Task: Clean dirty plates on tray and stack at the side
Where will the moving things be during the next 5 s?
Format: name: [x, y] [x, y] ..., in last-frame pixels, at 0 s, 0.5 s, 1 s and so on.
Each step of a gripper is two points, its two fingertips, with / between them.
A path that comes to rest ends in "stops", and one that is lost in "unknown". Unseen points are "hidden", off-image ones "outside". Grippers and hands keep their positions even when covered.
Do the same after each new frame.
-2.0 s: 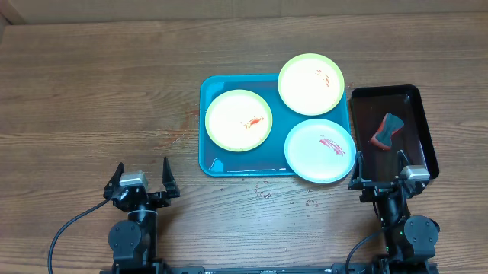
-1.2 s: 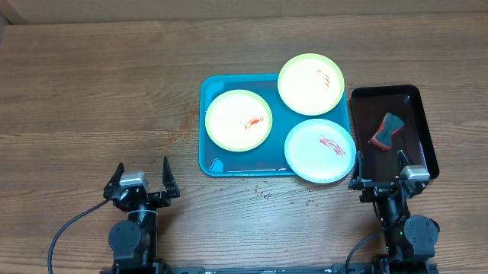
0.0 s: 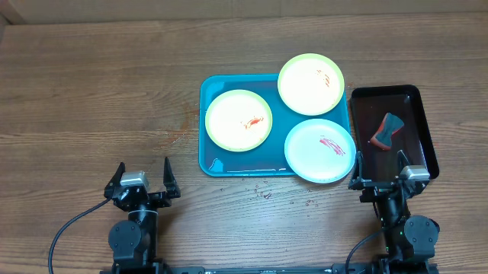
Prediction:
left gripper: [122, 162]/[166, 157] [117, 158]/[164, 155] [105, 137]/[168, 129] [155, 119]/[189, 105] [198, 103]/[208, 84] [212, 102]/[222, 88] [217, 111]/[228, 100] [215, 113]/[223, 105] [215, 117]/[222, 110] stops
right gripper: [359, 152]/[400, 151] [359, 152]/[400, 151] [362, 152]/[406, 150] [363, 129]/[384, 144] [358, 108]/[362, 134] [344, 102]/[351, 121] [344, 103]/[351, 121] [345, 103]/[353, 122] [362, 104]/[372, 123] [384, 109]/[399, 126] [385, 119]/[399, 130]

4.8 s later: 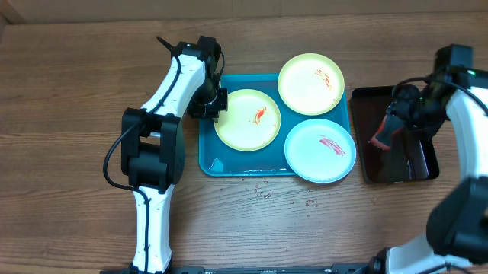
red and dark green sponge: [387, 131] [387, 131] [386, 132] [387, 121] [335, 97] [285, 108] [266, 125] [260, 126] [255, 123] [249, 122] [253, 126]
right gripper: [387, 116]/[401, 128] [382, 124]/[396, 132] [380, 129]/[392, 134] [382, 117]/[393, 123] [332, 91]/[340, 102] [281, 104]/[291, 112] [261, 121]/[271, 127] [254, 122]/[265, 128] [249, 120]/[260, 126] [243, 119]/[255, 125] [247, 123]/[259, 128]

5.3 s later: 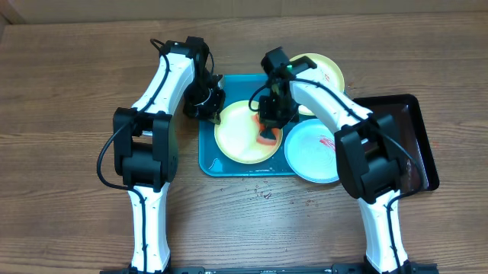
yellow plate with red smear: [248, 132] [248, 128] [249, 126] [249, 125] [248, 123] [251, 121] [254, 119] [255, 119] [246, 111] [232, 100] [225, 86]
red and dark green sponge: [265, 130] [230, 133] [249, 125] [266, 131] [249, 132] [253, 128] [256, 124] [257, 124] [276, 99] [334, 78] [374, 76]
left gripper: [217, 123]/[221, 116] [216, 123]/[220, 115] [217, 121]/[221, 113] [218, 118]/[222, 110] [217, 118]/[221, 110] [219, 119]/[223, 111] [221, 119]/[225, 111] [224, 122]/[227, 113] [215, 111]/[220, 104] [208, 100]/[217, 96] [203, 95]/[210, 89]
right gripper: [260, 128]/[271, 132] [223, 129]/[236, 132] [243, 122]/[256, 126] [261, 128]/[273, 132] [244, 129]/[256, 133] [248, 125]/[260, 129] [252, 122]/[264, 126] [253, 122]/[265, 126] [273, 95]/[283, 102] [333, 72]/[341, 83] [373, 71]/[380, 83]

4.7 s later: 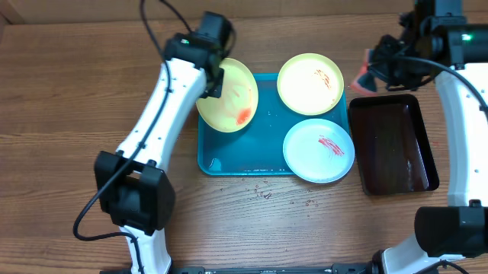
yellow plate with red smear: [227, 95] [224, 81] [223, 70] [226, 68] [234, 89] [199, 94] [162, 101] [163, 117] stops
red and dark green sponge: [365, 75] [380, 78] [380, 78] [380, 80] stops
left gripper: [207, 97]/[218, 95] [200, 93]/[204, 85] [211, 91]/[207, 70] [217, 93]/[211, 68] [217, 98]/[223, 89] [171, 102]/[178, 96] [128, 115]/[132, 106] [133, 132]/[137, 123] [146, 113]/[162, 104] [242, 83]/[252, 78] [273, 75]/[282, 72]
right gripper: [365, 69]/[372, 81] [379, 72]/[386, 84] [379, 72]/[386, 84] [379, 75]/[386, 87] stops

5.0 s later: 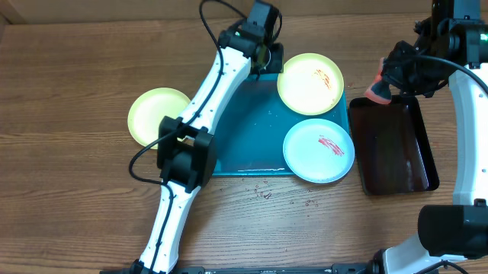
yellow plate with red smear: [310, 84] [313, 84] [314, 85] [308, 88] [285, 100] [262, 112] [248, 119] stops
red and dark green sponge: [379, 84] [379, 85] [379, 85] [372, 86] [337, 91] [302, 95] [277, 104] [269, 116] [261, 124] [247, 129] [248, 122]
left gripper: [273, 75]/[282, 72] [281, 89]/[290, 85] [283, 94]/[292, 89] [277, 95]/[286, 90] [254, 104]/[262, 98] [231, 113]/[238, 107] [217, 119]/[224, 112] stops
right gripper: [378, 78]/[385, 90] [378, 79]/[385, 91] [378, 80]/[385, 91] [371, 81]/[378, 92] [335, 86]/[344, 95] [299, 92]/[309, 99] [273, 101]/[284, 106] [265, 113]/[276, 117] [256, 121]/[267, 124] [243, 126]/[254, 129] [243, 119]/[255, 121]

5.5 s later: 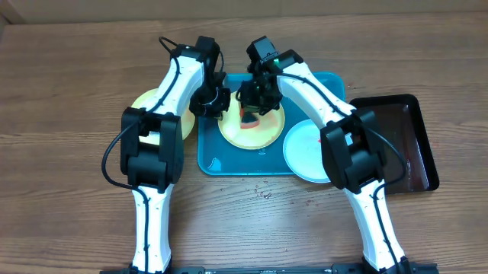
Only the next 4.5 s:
red and dark green sponge: [249, 115] [252, 110] [254, 104] [254, 109] [249, 129] [250, 122] [252, 115] [251, 113] [251, 114] [256, 107]
right gripper: [243, 112]/[255, 114] [246, 107]/[258, 109] [249, 103]/[261, 104] [248, 107]/[261, 108] [244, 126]/[256, 128] [245, 119]/[257, 121] [246, 113]/[259, 114] [245, 111]/[258, 112] [246, 111]/[258, 112] [251, 104]/[263, 106]

